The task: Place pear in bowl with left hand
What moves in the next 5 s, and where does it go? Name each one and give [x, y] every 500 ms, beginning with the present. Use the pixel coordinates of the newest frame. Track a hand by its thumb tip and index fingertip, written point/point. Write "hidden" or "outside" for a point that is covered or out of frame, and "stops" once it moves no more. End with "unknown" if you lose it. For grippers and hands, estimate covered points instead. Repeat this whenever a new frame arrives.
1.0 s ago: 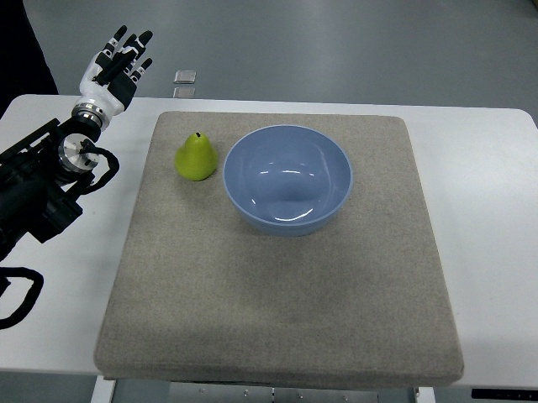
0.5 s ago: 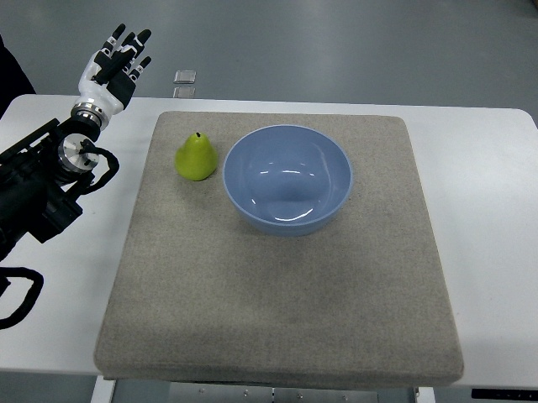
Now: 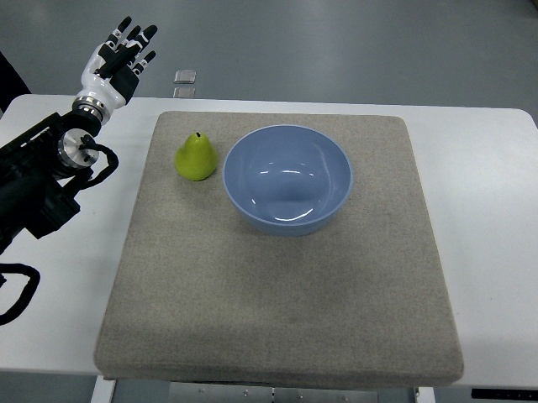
green pear: [197, 158] [197, 158] [197, 158] [197, 158] [197, 158] [197, 158] [197, 158] [197, 158] [200, 162] [202, 156] [240, 109]
black and white robot hand: [155, 27]/[129, 18] [209, 67]/[186, 24] [215, 130]/[219, 68] [188, 135]/[214, 71] [188, 150]/[221, 92] [188, 165]/[227, 112] [188, 180]/[233, 133] [188, 183]/[228, 138] [198, 185]/[223, 159] [200, 179]/[226, 151] [239, 136]/[266, 103]

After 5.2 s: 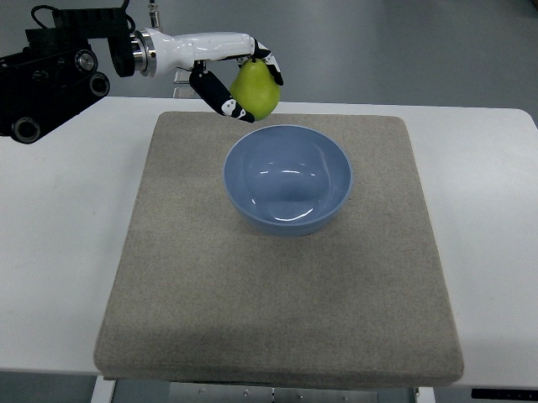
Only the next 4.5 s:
green pear: [255, 91] [283, 129] [286, 155] [289, 170] [296, 196] stops
black and white robot hand: [253, 120]/[282, 84] [277, 158]/[311, 124] [280, 182]/[313, 150] [280, 191]/[316, 152] [276, 192]/[327, 126] [267, 165]/[308, 92] [231, 121]/[248, 46] [197, 99]/[187, 32] [180, 85]/[150, 45] [183, 77]/[156, 49]

